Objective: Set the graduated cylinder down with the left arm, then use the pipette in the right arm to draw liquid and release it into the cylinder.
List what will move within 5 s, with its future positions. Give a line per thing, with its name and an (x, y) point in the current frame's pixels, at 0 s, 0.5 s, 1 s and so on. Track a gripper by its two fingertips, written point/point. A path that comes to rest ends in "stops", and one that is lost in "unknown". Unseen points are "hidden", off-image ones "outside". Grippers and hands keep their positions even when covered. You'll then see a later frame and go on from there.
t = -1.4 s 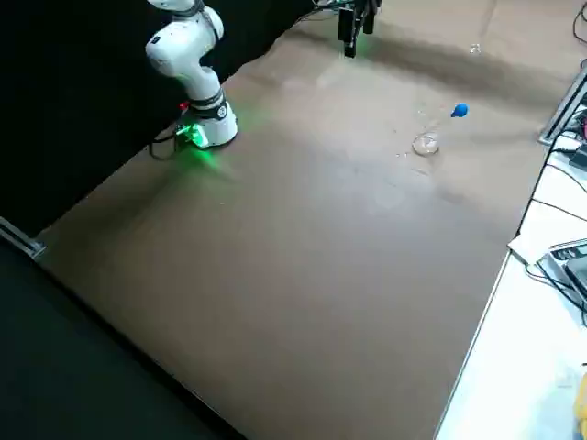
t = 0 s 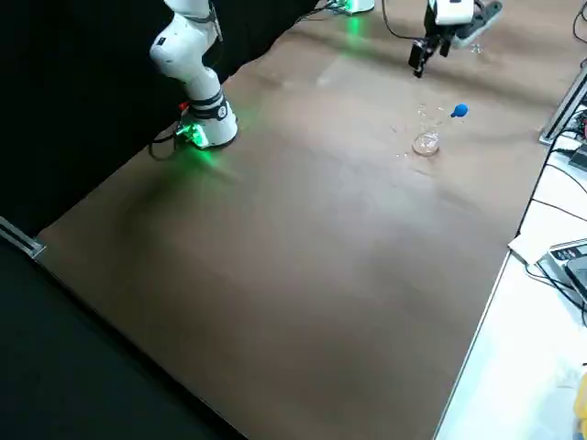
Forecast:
robot's left gripper: outside outside outside outside (487, 5)/(509, 11) (481, 13)/(503, 17) (479, 17)/(501, 20) (477, 20)/(497, 23) (480, 22)/(492, 25) stops
robot's right gripper: (422, 77)/(445, 57) (439, 103)/(465, 85) (447, 110)/(472, 93) (450, 116)/(471, 103) (453, 115)/(469, 105) (457, 113)/(466, 107) (459, 112)/(464, 109) (455, 114)/(459, 112) stops

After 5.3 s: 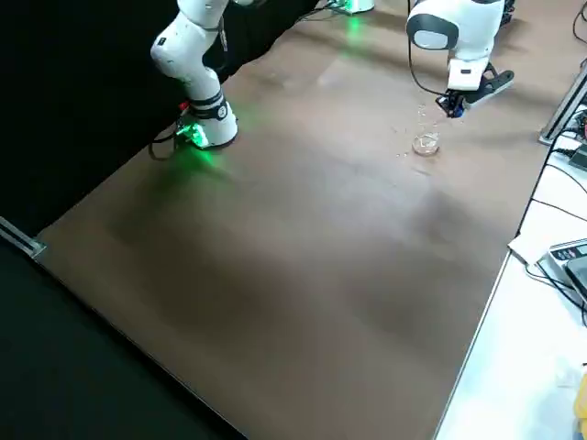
glass pipette with blue bulb: (439, 126) (439, 117) (440, 108) (441, 102) (442, 97) (443, 98) (447, 96) (449, 92) (451, 88) (453, 84) (453, 80)
clear graduated cylinder: hidden hidden hidden hidden hidden hidden (460, 45) (459, 49) (457, 54) (456, 60) (456, 60)
robot's left gripper: (481, 23)/(490, 25) (481, 25)/(490, 26) (484, 25)/(490, 26) (487, 21)/(493, 23) (486, 20)/(491, 21) (484, 25)/(490, 26) (475, 38)/(482, 39) (463, 49)/(469, 50) (455, 55)/(462, 57) (452, 59)/(460, 62) (448, 57)/(466, 63)
robot's right gripper: (452, 113)/(460, 109) (447, 104)/(455, 99) (453, 96)/(462, 90) (455, 91)/(464, 86) (458, 86)/(467, 80) (458, 87)/(467, 81) (462, 85)/(471, 79) (465, 83)/(475, 77) (468, 78)/(478, 72) (469, 73)/(479, 66) (471, 67)/(482, 60)

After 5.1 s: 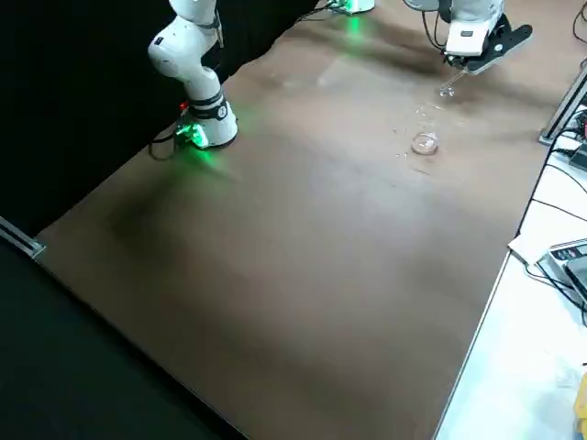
glass pipette with blue bulb: (453, 80) (456, 70) (459, 60) (461, 50) (461, 42) (461, 34) (464, 27) (468, 21) (473, 15) stops
robot's left gripper: (448, 57)/(468, 62) (454, 55)/(479, 62) (465, 53)/(490, 58) (480, 39)/(505, 45) (503, 4)/(527, 12) outside outside outside outside stops
robot's right gripper: (471, 66)/(482, 60) (474, 57)/(485, 50) (476, 49)/(487, 42) (476, 40)/(486, 33) (476, 30)/(486, 23) (475, 24)/(486, 18) (479, 18)/(490, 11) (483, 11)/(494, 4) (488, 4)/outside outside outside

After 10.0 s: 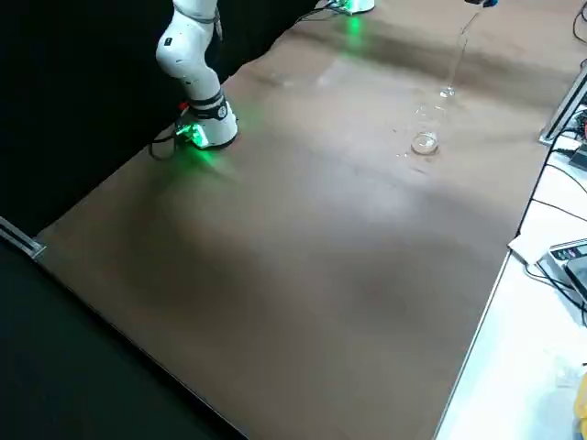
robot's right gripper: (487, 2)/outside (487, 1)/outside outside outside outside outside outside outside outside outside outside

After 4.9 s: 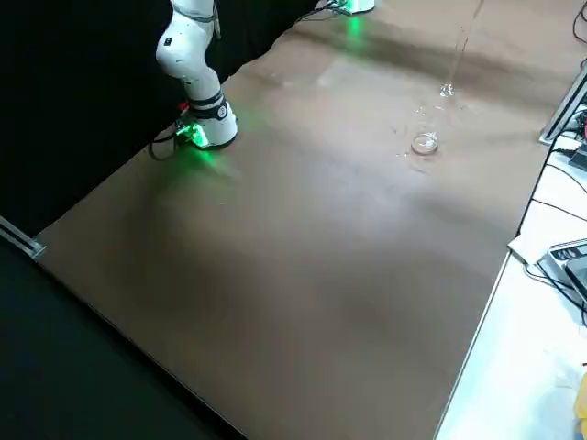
glass pipette with blue bulb: (480, 5) (474, 36) (462, 60) (451, 85) (441, 104) (436, 111) (433, 116) (433, 120) (439, 123) stops
robot's right gripper: outside (486, 25)/(488, 23) (475, 60)/(477, 58) (463, 79)/(465, 77) (450, 97)/(452, 95) (444, 100)/(445, 98) (445, 103)/(446, 101) (444, 108)/(450, 96) (443, 106)/(455, 82) (434, 85)/(449, 59) (408, 61)/(424, 35)

